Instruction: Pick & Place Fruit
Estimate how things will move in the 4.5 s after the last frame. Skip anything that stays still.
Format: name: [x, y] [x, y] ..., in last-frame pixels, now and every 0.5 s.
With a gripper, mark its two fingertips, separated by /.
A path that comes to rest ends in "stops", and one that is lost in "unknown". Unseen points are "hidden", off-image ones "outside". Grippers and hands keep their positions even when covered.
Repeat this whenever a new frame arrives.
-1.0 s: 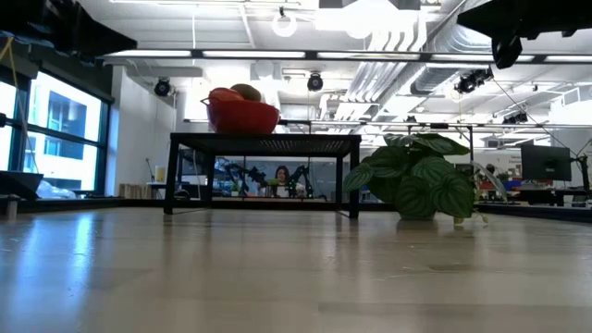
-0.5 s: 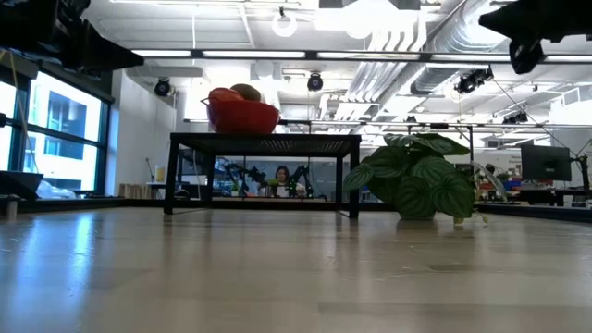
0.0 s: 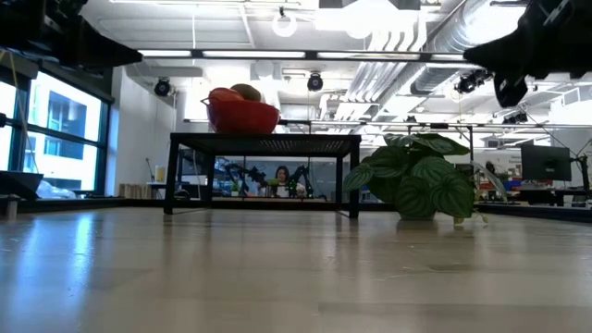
robot's left gripper: [143, 59]/[143, 59] [141, 67]/[141, 67] [141, 67]/[141, 67] [128, 42]/[128, 42] [142, 84]/[142, 84] stops
robot's right gripper: [465, 53]/[465, 53] [459, 82]/[459, 82] stops

